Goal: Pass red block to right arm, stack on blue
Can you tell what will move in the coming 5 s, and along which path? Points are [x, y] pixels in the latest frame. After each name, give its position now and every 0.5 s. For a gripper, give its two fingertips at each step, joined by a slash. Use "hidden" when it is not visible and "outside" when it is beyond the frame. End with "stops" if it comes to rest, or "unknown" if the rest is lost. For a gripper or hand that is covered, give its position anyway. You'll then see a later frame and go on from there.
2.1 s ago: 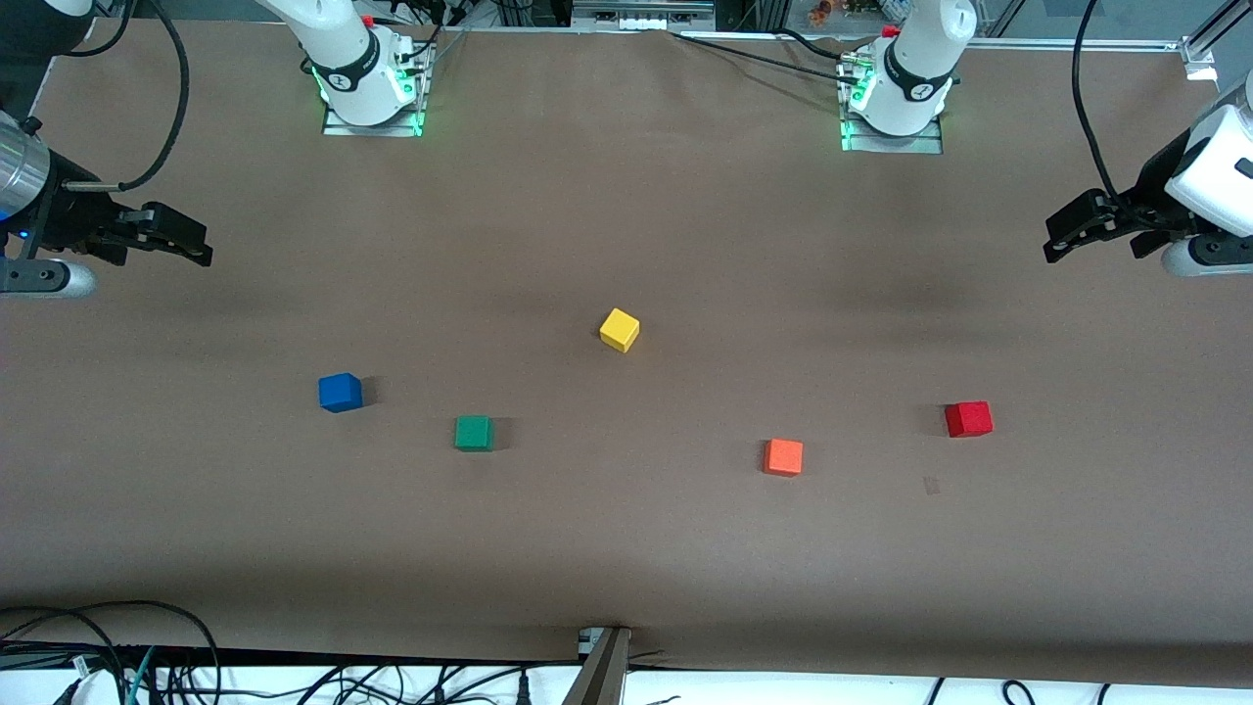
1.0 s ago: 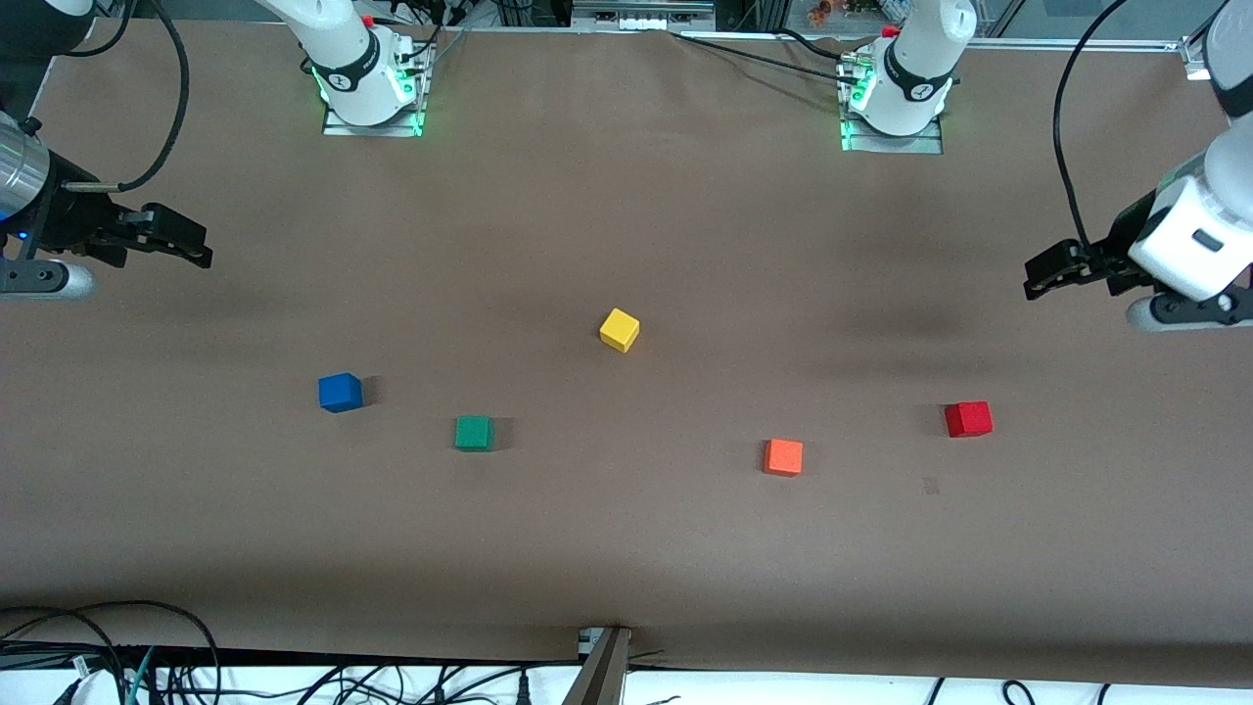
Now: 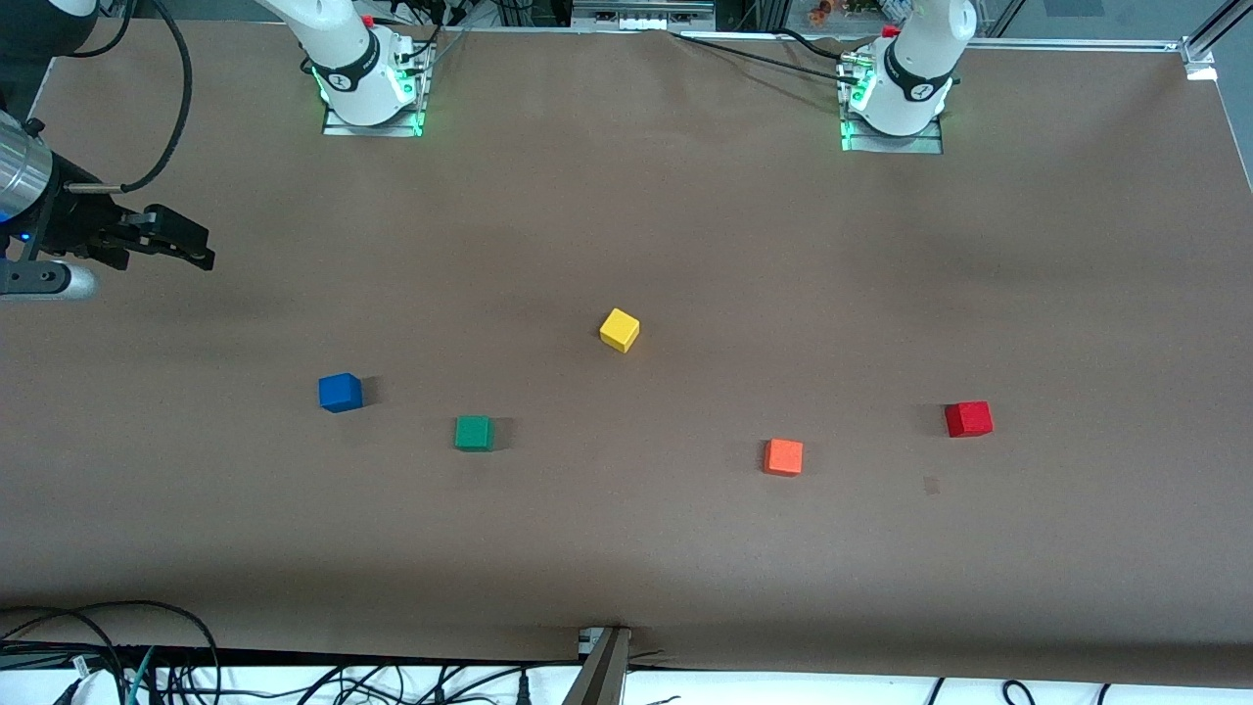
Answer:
robot's left gripper: outside outside outside outside [1140, 380]/[1166, 429] [1058, 379]/[1071, 430] [1007, 376]/[1014, 427] [984, 383]/[991, 434] [969, 388]/[976, 439] [955, 391]/[962, 441] [949, 399]/[954, 436]

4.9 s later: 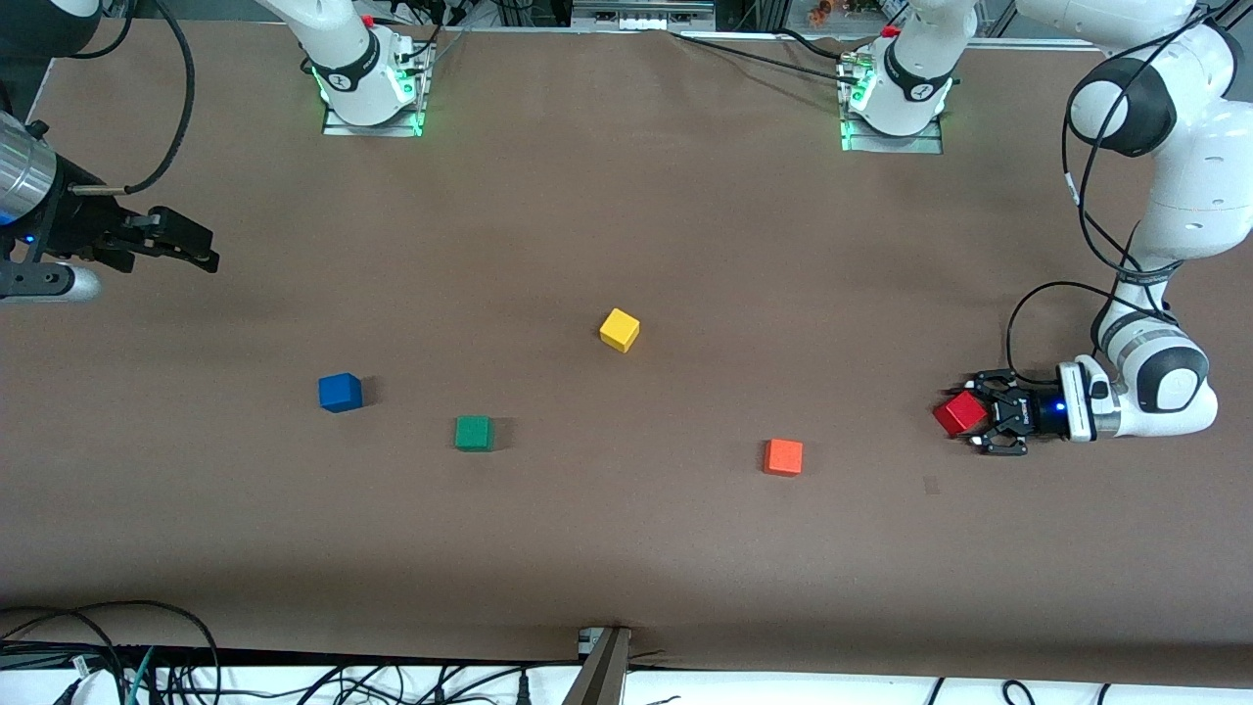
red block: [959, 413] [931, 412] [885, 396] [852, 402] [793, 412] [740, 384] [689, 352] [656, 295] [652, 236] [632, 205] [624, 237]
robot's left gripper: [951, 396]/[957, 438] [926, 404]/[929, 434] [875, 380]/[869, 413] [840, 380]/[831, 418] [776, 389]/[770, 433] [715, 394]/[715, 442] [653, 340]/[657, 396] [625, 267]/[629, 331] [618, 208]/[629, 276] [586, 161]/[601, 232] [587, 205]/[606, 272]
robot's right gripper: [134, 265]/[212, 265] [133, 265]/[210, 265] [133, 265]/[210, 265] [134, 265]/[211, 266] [154, 284]/[229, 284] [219, 293]/[290, 288] [389, 316]/[429, 305] [440, 317]/[442, 311] [447, 300]/[437, 300] [485, 284]/[479, 295] [489, 266]/[482, 279]

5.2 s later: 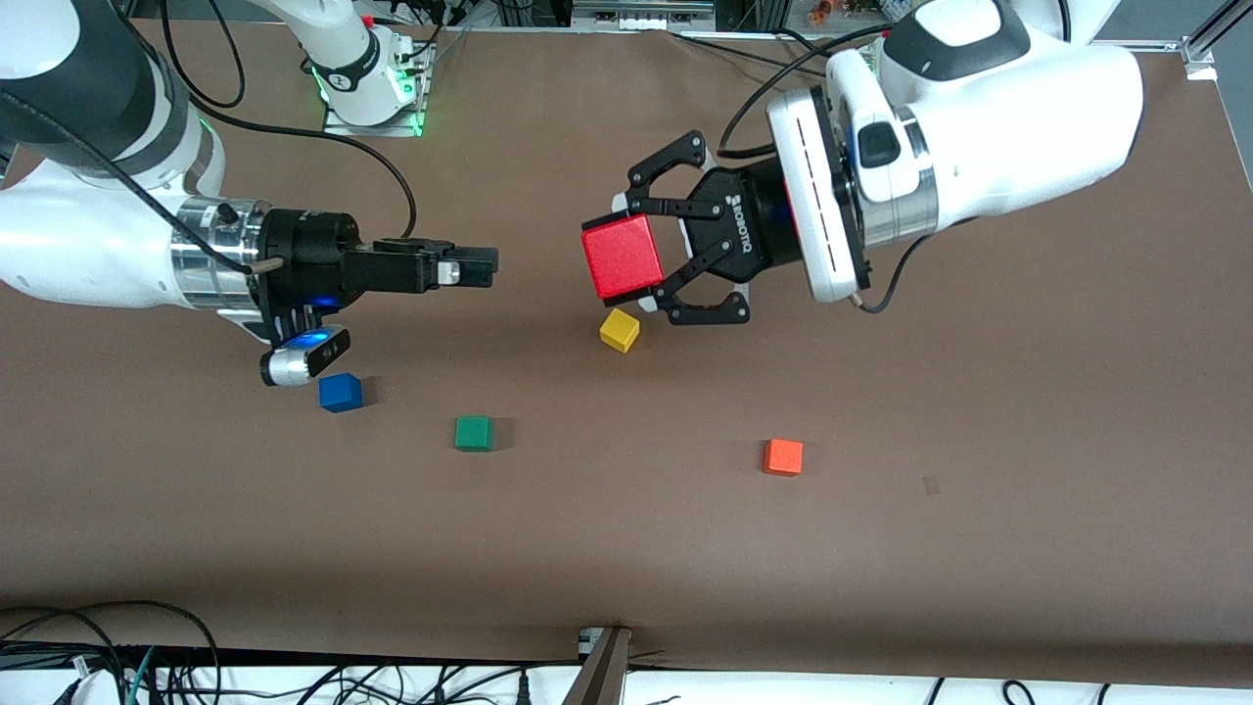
red block: [623, 259] [623, 288] [595, 304] [589, 305] [589, 305] [589, 305] [589, 306] [589, 307] [589, 308] [586, 316] [562, 329]
robot's left gripper: [585, 232]/[604, 297] [587, 264]/[605, 326] [556, 283]/[575, 342] [554, 282]/[572, 341] [553, 281]/[571, 341] [553, 281]/[571, 340] [553, 281]/[571, 340] [553, 284]/[571, 343] [555, 277]/[578, 350] [595, 281]/[629, 382] [787, 285]/[807, 386]
robot's right gripper: [499, 261]/[494, 273] [527, 257]/[525, 264] [555, 256]/[557, 259] [554, 282]/[558, 286] [557, 289]/[560, 291] [571, 310]/[577, 313] [585, 305]/[594, 306] [604, 306]/[612, 306] [604, 308]/[612, 308] [604, 314]/[612, 315] [576, 324]/[585, 325]

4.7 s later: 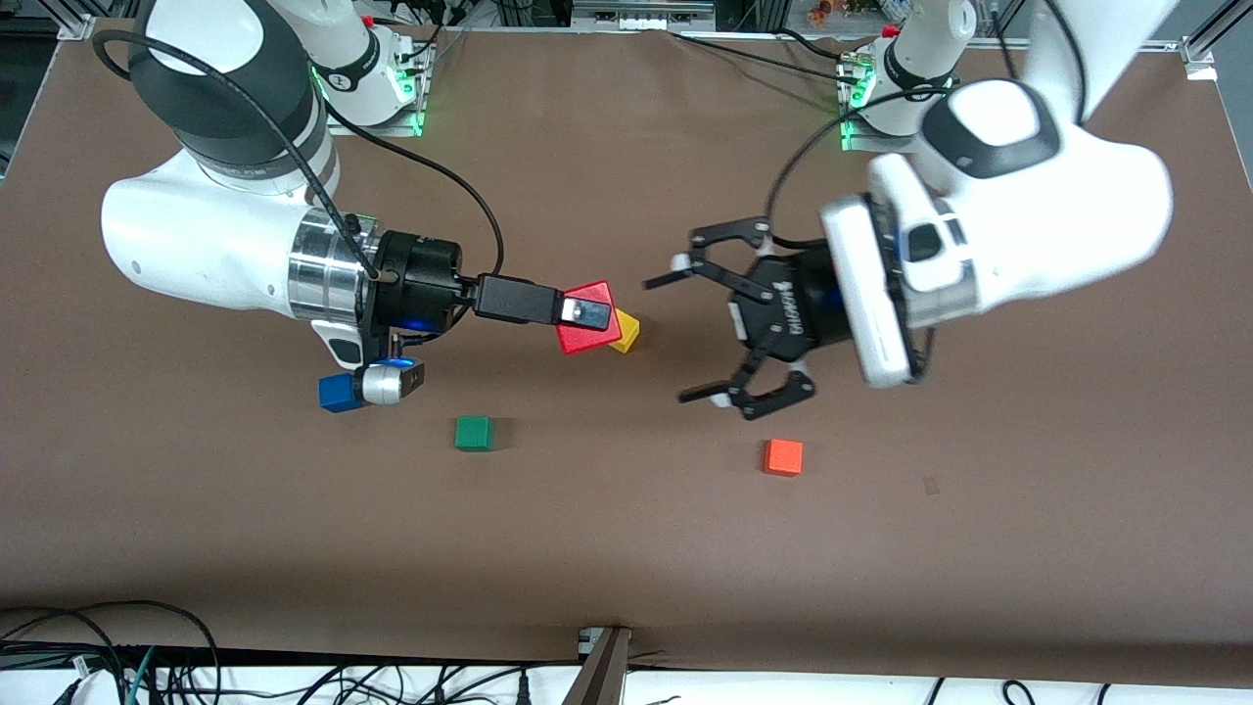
red block: [585, 319] [543, 336] [493, 361] [442, 386] [385, 385] [339, 377] [328, 379] stops
robot's left gripper: [644, 289]/[675, 391] [916, 284]/[932, 380] [1067, 305]/[1096, 373] [1153, 317]/[1203, 369] [1167, 318]/[1225, 371] [1149, 325]/[1227, 378] [1108, 269]/[1202, 299] [1092, 261]/[1172, 270] [1055, 265]/[1132, 268] [1077, 259]/[1158, 262] [1084, 247]/[1168, 249]
robot's right gripper: [601, 318]/[609, 319] [552, 338]/[567, 339] [508, 371]/[537, 372] [435, 390]/[469, 391] [361, 381]/[396, 381] [311, 375]/[346, 371] [308, 380]/[343, 372] [309, 387]/[342, 379] [302, 388]/[336, 382] [305, 388]/[339, 382] [313, 391]/[346, 385]

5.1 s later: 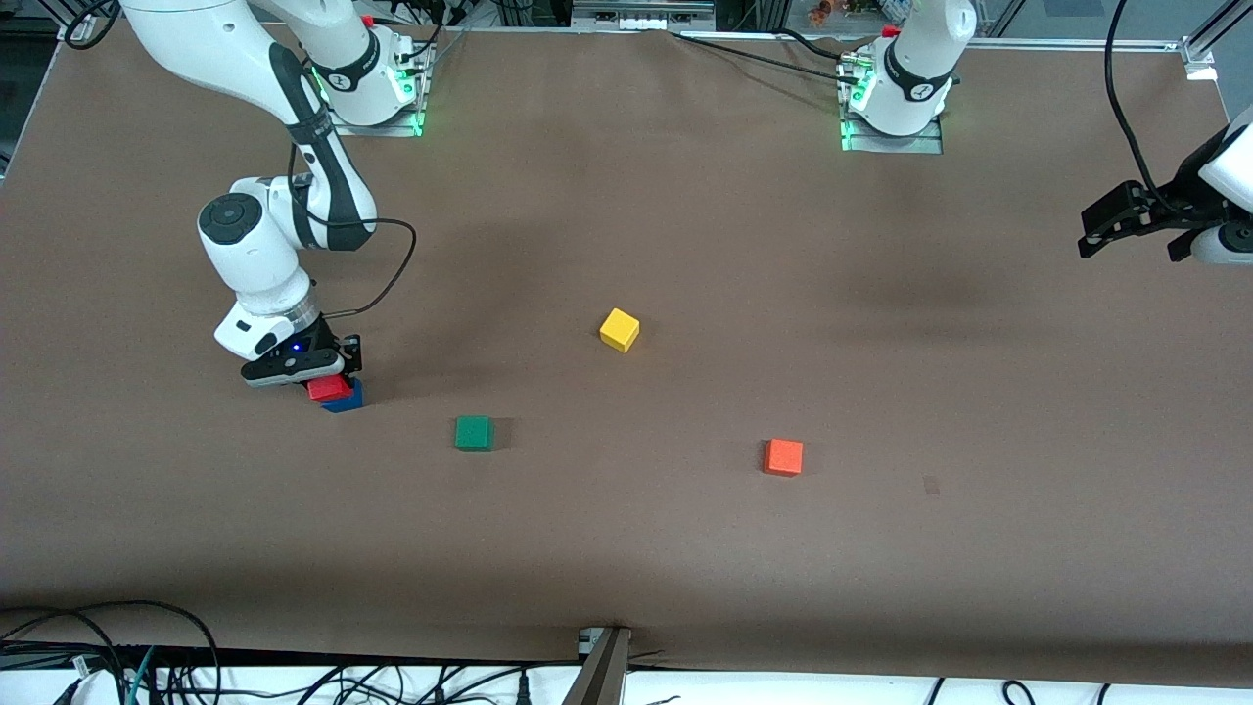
robot's right gripper: [314, 391]/[347, 385] [315, 390]/[349, 384] [315, 390]/[349, 384] [312, 390]/[345, 384] [310, 390]/[343, 384] [295, 391]/[350, 382] [291, 393]/[348, 384] [247, 378]/[311, 367] [196, 338]/[266, 326] [167, 289]/[242, 285] [141, 254]/[217, 248]

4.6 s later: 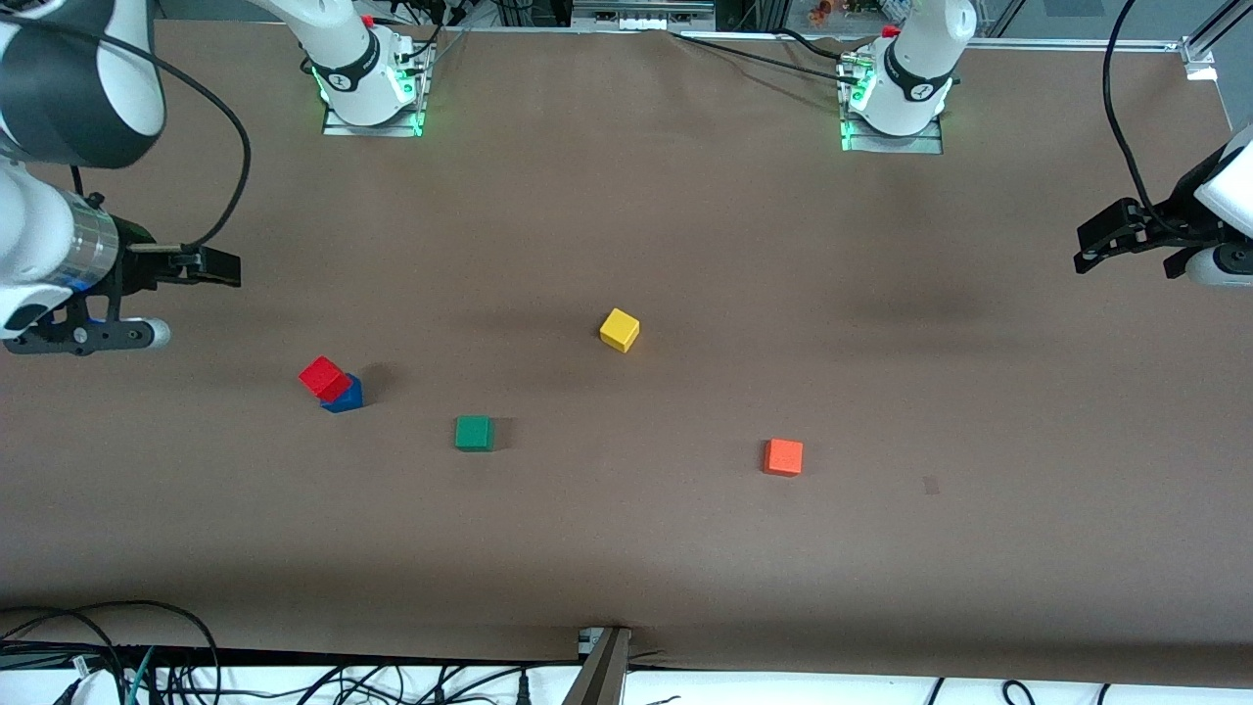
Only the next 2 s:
robot's right gripper: [159, 281]/[235, 279] [116, 234]/[193, 231] [80, 197]/[159, 197] [77, 199]/[160, 195] [85, 205]/[169, 200]

